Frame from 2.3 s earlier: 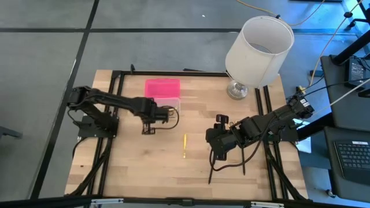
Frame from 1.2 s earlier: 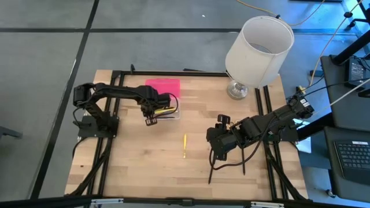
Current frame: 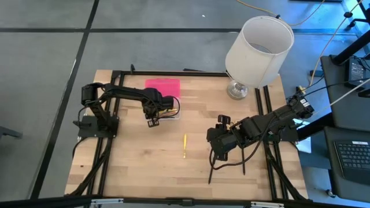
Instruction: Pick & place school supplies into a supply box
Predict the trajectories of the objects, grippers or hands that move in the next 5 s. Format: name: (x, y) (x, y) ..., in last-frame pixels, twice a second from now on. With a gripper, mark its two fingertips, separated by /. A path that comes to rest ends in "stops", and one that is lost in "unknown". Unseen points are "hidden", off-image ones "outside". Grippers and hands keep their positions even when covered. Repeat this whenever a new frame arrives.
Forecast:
black pen: (243, 161) (243, 161) (243, 161) (243, 161) (243, 161) (243, 161) (247, 161) (247, 162) (234, 161) (213, 143) (204, 131)
robot's left gripper: (148, 114)/(148, 115) (148, 114)/(149, 116) (172, 117)/(173, 119) (177, 118)/(177, 120) (177, 117)/(177, 119) (177, 117)/(177, 119) (177, 117)/(177, 119) (177, 117)/(177, 119) (177, 117)/(178, 119) (187, 122)/(187, 124) (189, 125)/(187, 130)
robot's right gripper: (211, 143)/(212, 135) (226, 142)/(230, 135) (241, 146)/(247, 142) (238, 153)/(245, 150) (237, 154)/(243, 151) (240, 153)/(244, 152) (242, 151)/(244, 150) (239, 154)/(240, 153) (225, 154)/(226, 153) (207, 137)/(207, 136) (200, 126)/(200, 124)

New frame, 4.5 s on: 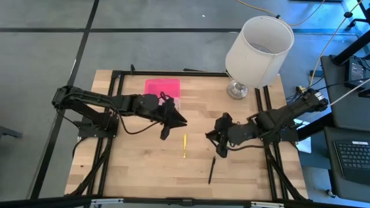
black pen: (213, 143) (204, 131) (199, 125) (196, 124) (192, 126) (192, 127) (193, 125) (177, 111) (164, 106) stops
robot's left gripper: (187, 122)/(187, 124) (189, 125)/(187, 130) (195, 127)/(192, 134) (198, 127)/(194, 134) (198, 126)/(195, 132) (196, 129)/(196, 131) (196, 129)/(195, 130) (179, 112)/(179, 113) (159, 106)/(159, 107) (156, 104)/(156, 105) (155, 104)/(155, 105)
robot's right gripper: (207, 137)/(207, 136) (200, 126)/(200, 124) (200, 120)/(200, 117) (198, 122)/(198, 119) (191, 127)/(191, 124) (191, 127)/(191, 124) (193, 133)/(193, 123) (210, 130)/(212, 121) (211, 126)/(215, 117) stops

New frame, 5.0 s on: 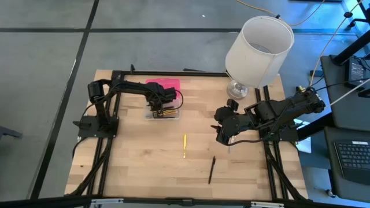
robot's left gripper: (155, 104)/(155, 105) (156, 102)/(156, 105) (169, 112)/(169, 114) (171, 113)/(171, 113) (169, 113)/(169, 113) (166, 110)/(166, 110) (167, 117)/(167, 118) (169, 112)/(169, 112) (189, 129)/(189, 130) (187, 137)/(189, 140) (191, 135)/(194, 137)
robot's right gripper: (211, 126)/(215, 117) (211, 126)/(215, 117) (211, 127)/(215, 117) (211, 127)/(215, 118) (211, 127)/(215, 118) (211, 127)/(215, 118) (211, 127)/(215, 118) (214, 127)/(217, 117) (216, 132)/(218, 122) (218, 137)/(220, 127) (219, 138)/(220, 128)

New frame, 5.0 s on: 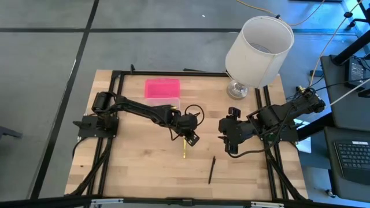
robot's left gripper: (191, 135)/(194, 137) (190, 132)/(194, 136) (192, 136)/(197, 141) (183, 136)/(191, 139) (182, 134)/(189, 137) (178, 136)/(186, 138) (178, 139)/(185, 141) (180, 136)/(187, 139) (181, 136)/(188, 138) (181, 139)/(186, 141) (182, 140)/(185, 141)

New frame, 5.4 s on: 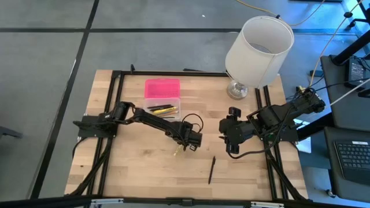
yellow pen: (181, 145) (183, 134) (182, 116) hidden (170, 110) (165, 111) stops
robot's left gripper: (183, 141)/(184, 141) (183, 138)/(184, 139) (170, 113)/(171, 115) (174, 106)/(175, 108) (176, 109)/(176, 110) (172, 108)/(172, 110) (170, 110)/(170, 111) (169, 110)/(169, 111) (169, 109)/(169, 111) (165, 109)/(166, 113) (164, 108)/(165, 111)
robot's right gripper: (220, 138)/(221, 128) (221, 137)/(222, 127) (220, 135)/(222, 125) (219, 133)/(221, 123) (218, 131)/(220, 121) (216, 127)/(219, 117) stops

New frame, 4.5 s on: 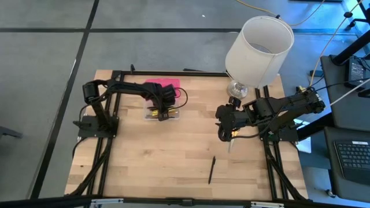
robot's left gripper: (165, 109)/(166, 113) (164, 108)/(165, 111) (176, 108)/(177, 111) (187, 130)/(187, 134) (199, 152)/(198, 155) (200, 156)/(200, 160) (186, 159)/(187, 162) stops
robot's right gripper: (216, 124)/(219, 115) (216, 124)/(219, 115) (217, 129)/(219, 120) (220, 147)/(219, 137) (225, 158)/(221, 148) (221, 167)/(215, 160) (217, 167)/(212, 163) (216, 164)/(211, 159) (216, 164)/(214, 162) (216, 163)/(215, 162) (219, 160)/(218, 159)

